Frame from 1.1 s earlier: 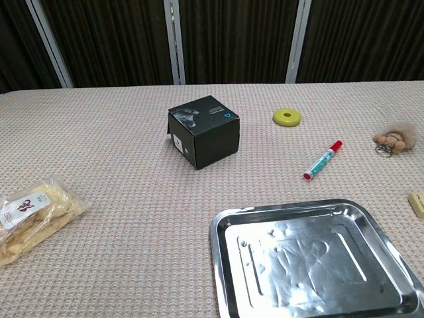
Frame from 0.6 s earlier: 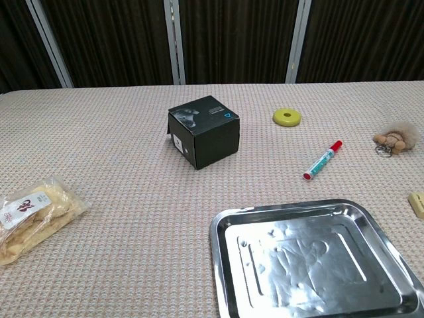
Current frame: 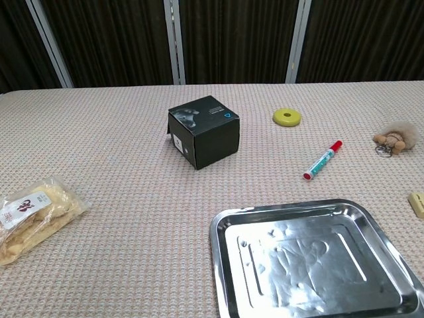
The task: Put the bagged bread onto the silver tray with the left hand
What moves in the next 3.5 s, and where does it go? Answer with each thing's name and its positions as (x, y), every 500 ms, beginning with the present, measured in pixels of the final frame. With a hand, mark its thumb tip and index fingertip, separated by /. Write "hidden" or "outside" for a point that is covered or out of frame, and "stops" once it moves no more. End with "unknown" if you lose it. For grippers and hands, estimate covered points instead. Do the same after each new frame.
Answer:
bread in clear plastic bag: (36, 219) (36, 219) (42, 214) (66, 189) (144, 155) (253, 154) (303, 224) (307, 266)
silver robot hand with orange fingertips: outside outside (11, 232)/(47, 179) (46, 205)/(76, 163) (121, 173)/(146, 127) (226, 173)/(250, 122) (288, 193)/(310, 116) (194, 160)/(219, 81)

